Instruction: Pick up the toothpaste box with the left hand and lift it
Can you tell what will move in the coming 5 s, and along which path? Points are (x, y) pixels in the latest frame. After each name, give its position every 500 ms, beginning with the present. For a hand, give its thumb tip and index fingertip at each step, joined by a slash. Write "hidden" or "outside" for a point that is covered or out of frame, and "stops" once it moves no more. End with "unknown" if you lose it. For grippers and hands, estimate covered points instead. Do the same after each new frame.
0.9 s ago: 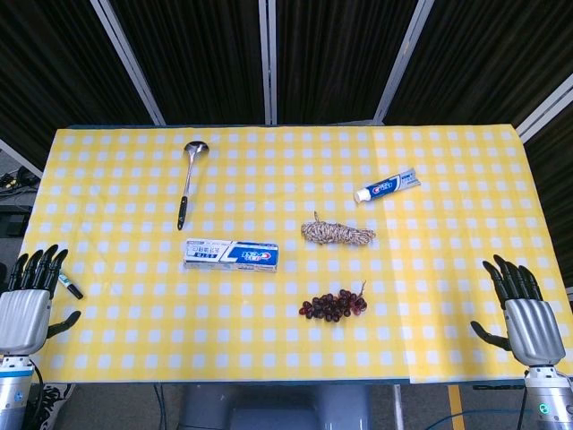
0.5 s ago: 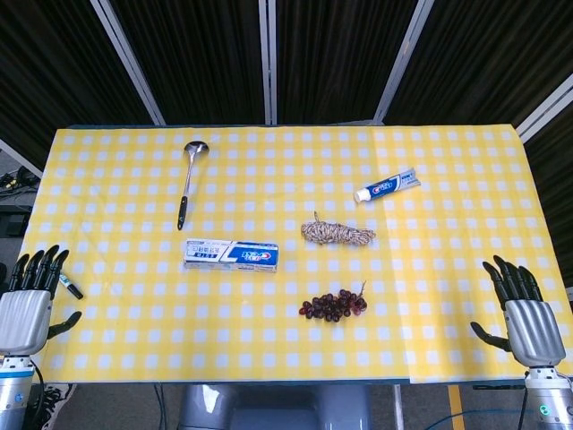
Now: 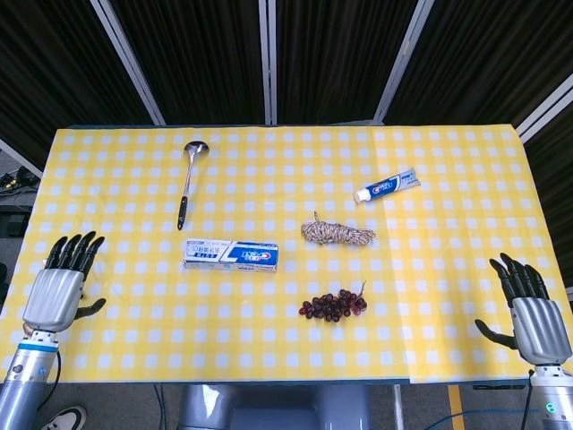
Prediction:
blue and white toothpaste box: (231, 255) (231, 255) (231, 255) (231, 255) (229, 256) (227, 253) (219, 230) (238, 205) (240, 193) (252, 182) (225, 184)
blue and white toothpaste tube: hidden hidden hidden hidden hidden hidden hidden hidden hidden (285, 202) (302, 208)
left robot hand: (104, 300)/(103, 237) (162, 264)/(177, 214) (206, 266)/(227, 220) (232, 271)/(254, 228) (238, 273)/(258, 238) (237, 268)/(257, 237) (227, 248)/(249, 216) (244, 220)/(253, 187) (245, 212)/(256, 176) (244, 206)/(259, 164) (219, 207)/(235, 167)
right robot hand: (476, 321)/(491, 260) (484, 315)/(502, 255) (493, 312)/(515, 251) (499, 309)/(524, 248) (502, 308)/(528, 247) (502, 308)/(529, 247) (502, 309)/(529, 247) (501, 309)/(528, 247) (500, 310)/(526, 248) (500, 310)/(526, 248) (497, 312)/(522, 250)

